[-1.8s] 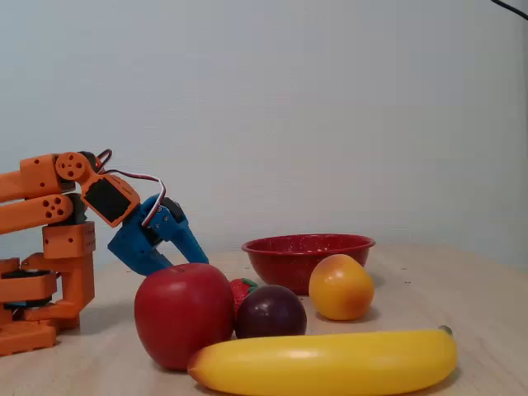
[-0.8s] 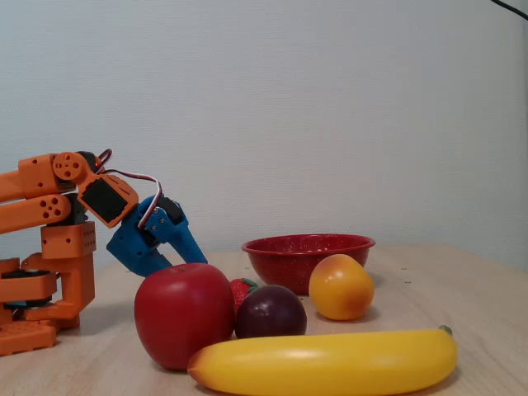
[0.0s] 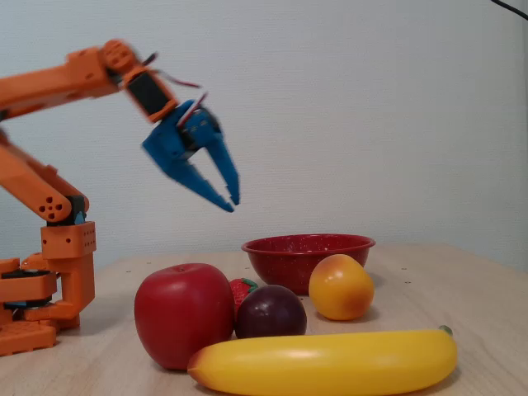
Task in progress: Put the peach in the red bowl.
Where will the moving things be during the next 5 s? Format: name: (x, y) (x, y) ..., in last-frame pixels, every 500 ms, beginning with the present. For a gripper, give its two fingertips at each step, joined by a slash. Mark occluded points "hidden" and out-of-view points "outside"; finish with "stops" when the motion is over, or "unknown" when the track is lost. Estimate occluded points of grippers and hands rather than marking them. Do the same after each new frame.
yellow-orange peach: (342, 287) (342, 287) (342, 287) (342, 287) (347, 287) (355, 286) (357, 286) (356, 286) (354, 286) (352, 287) (348, 287)
blue gripper: (232, 211)/(237, 204) (260, 245)/(322, 230) (283, 277)/(378, 257) (300, 300)/(394, 278) (312, 313)/(404, 288) (314, 313)/(406, 286) (316, 314)/(411, 287) (319, 318)/(416, 291) (320, 321)/(416, 292) (320, 321)/(411, 294) (317, 319)/(399, 300)

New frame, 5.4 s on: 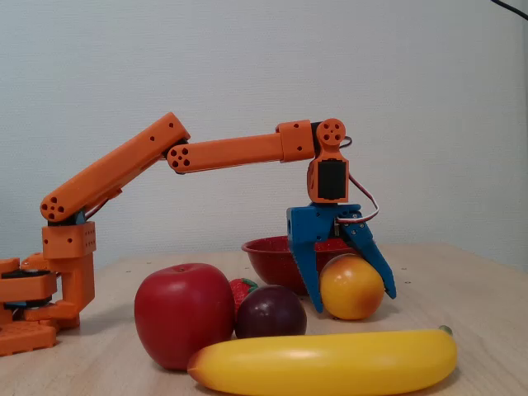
yellow-orange peach: (351, 286) (342, 287) (324, 229) (303, 189) (317, 236) (333, 255) stops
blue gripper: (320, 313)/(393, 298) (309, 310)/(383, 301) (302, 254)/(357, 233) (289, 216)/(329, 187) (297, 253)/(343, 230) (298, 240)/(341, 215) (285, 174)/(299, 167) (228, 189)/(233, 181) (184, 273)/(192, 267) (197, 300)/(207, 291) (200, 299)/(210, 290)

